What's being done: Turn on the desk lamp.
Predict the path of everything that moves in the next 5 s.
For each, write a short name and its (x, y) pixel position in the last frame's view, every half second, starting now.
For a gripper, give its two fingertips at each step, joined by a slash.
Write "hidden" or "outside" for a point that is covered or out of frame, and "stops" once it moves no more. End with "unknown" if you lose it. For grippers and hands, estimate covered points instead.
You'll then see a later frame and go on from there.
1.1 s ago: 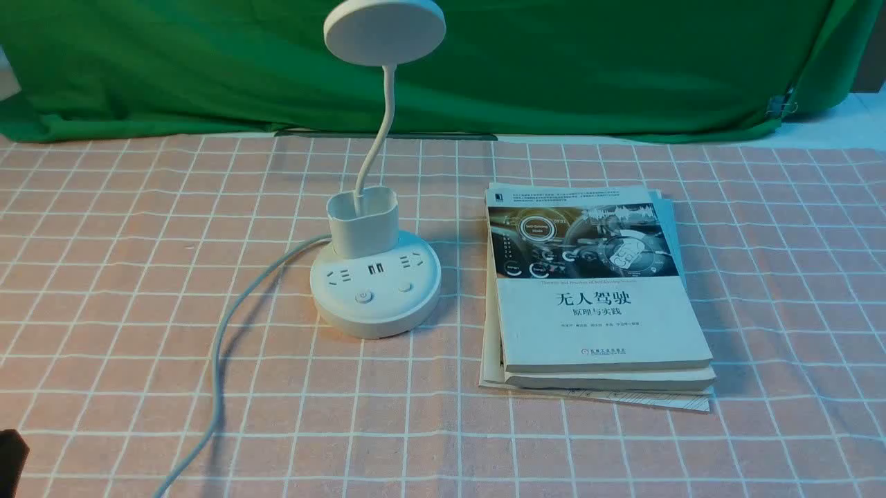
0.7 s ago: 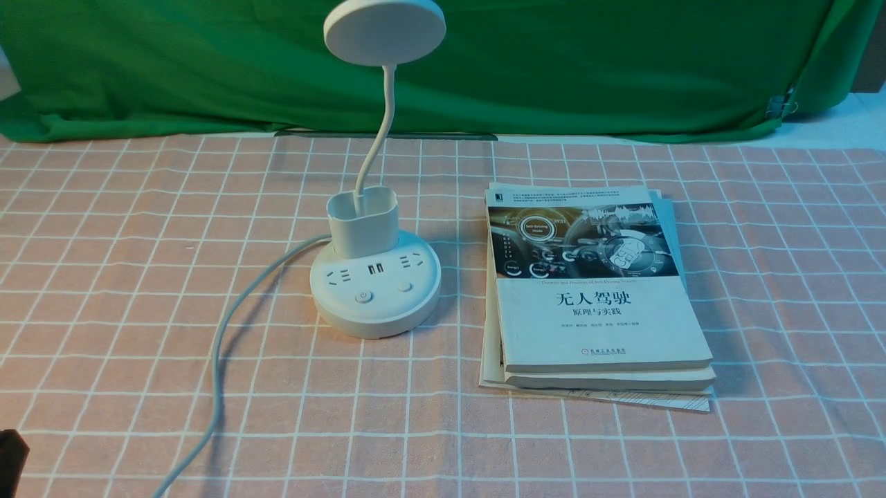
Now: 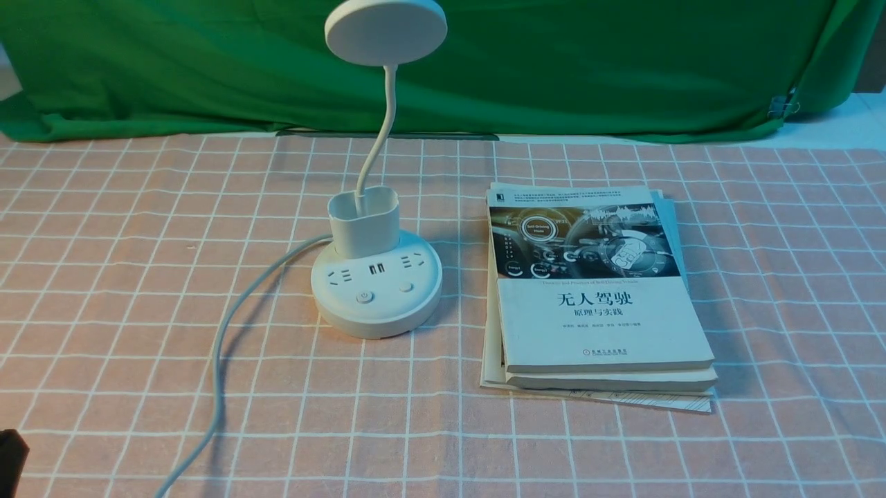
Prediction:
robot's left gripper: (6, 444)/(9, 444) (50, 424)/(49, 422) outside (87, 304)/(91, 304) (364, 265)/(366, 267) (415, 264)/(417, 264) (416, 270)/(417, 271) (412, 285)/(413, 286) (408, 299)/(410, 300) (409, 298)/(411, 299) (405, 279)/(407, 280)

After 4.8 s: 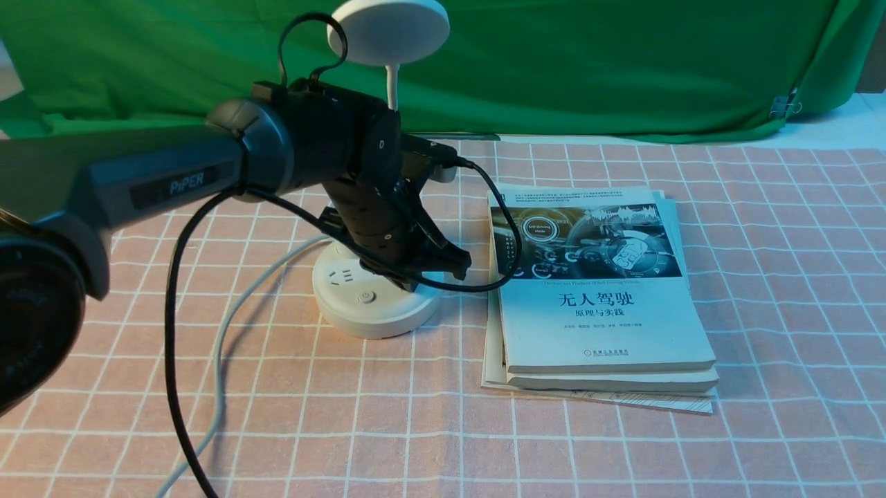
robot's left gripper: (412, 286)/(414, 287) (379, 240)/(381, 241) (260, 308)/(263, 309) (94, 339)/(97, 340) (42, 298)/(46, 299) outside outside outside stops

